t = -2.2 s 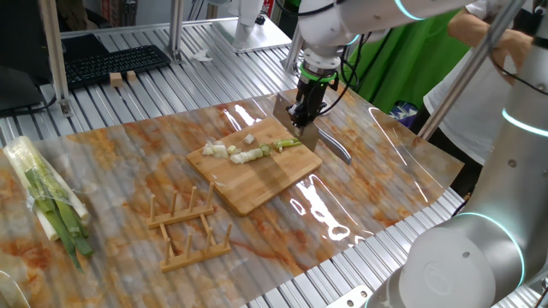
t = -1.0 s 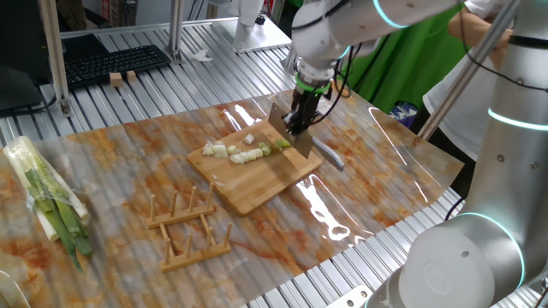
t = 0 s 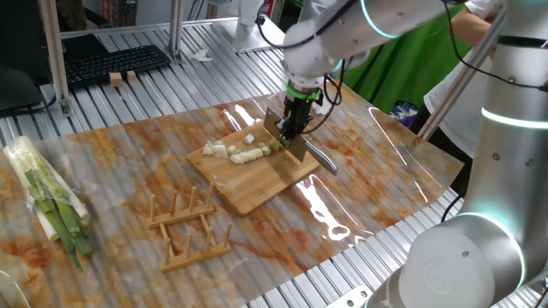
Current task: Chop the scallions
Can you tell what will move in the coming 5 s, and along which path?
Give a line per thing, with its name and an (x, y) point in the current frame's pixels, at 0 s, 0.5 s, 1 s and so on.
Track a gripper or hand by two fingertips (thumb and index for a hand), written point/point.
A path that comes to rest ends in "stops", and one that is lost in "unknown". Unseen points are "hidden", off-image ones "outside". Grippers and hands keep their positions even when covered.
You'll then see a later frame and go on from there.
steel cleaver: (295, 141) (298, 135) (293, 133) (289, 132) (284, 130) (280, 128) (275, 126) (271, 125) (267, 123) (258, 120) (251, 118)
gripper: (288, 144)/(288, 144) (290, 140)/(290, 140) (295, 136)/(295, 136) (298, 138)/(299, 138) (293, 143)/(294, 143) (291, 142)/(292, 142) (285, 138)/(285, 138) (272, 132)/(272, 132) (256, 125)/(257, 125) (245, 121)/(246, 121) (241, 120)/(241, 120)

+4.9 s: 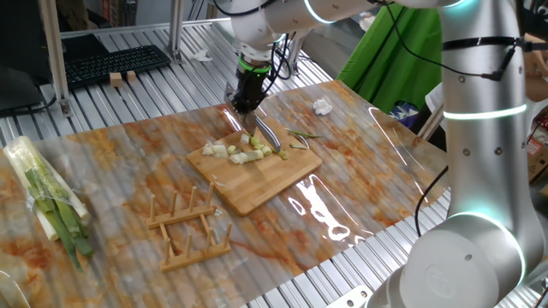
steel cleaver: (251, 118) (258, 119) (279, 123) (292, 137) (288, 142) (284, 143) (281, 147) (279, 149) (278, 151) (275, 162) (269, 165)
thin green scallion leaf: (304, 134) (304, 134) (304, 134) (304, 134) (304, 134) (304, 134) (302, 135) (300, 139) (296, 147) stops
human hand on the left: outside outside outside outside (79, 21)/(90, 15) (89, 29)/(102, 25) (96, 35)/(111, 34) stops
human hand on the right: outside outside outside outside (356, 114)/(347, 124) (326, 120)/(319, 130) (309, 123)/(305, 133) (311, 131)/(305, 139) (308, 128)/(301, 137) outside outside
gripper: (241, 120)/(242, 120) (242, 120)/(243, 120) (271, 127)/(271, 127) (288, 142)/(289, 142) (277, 145)/(277, 145) (274, 146)/(275, 146) (272, 150)/(273, 150) stops

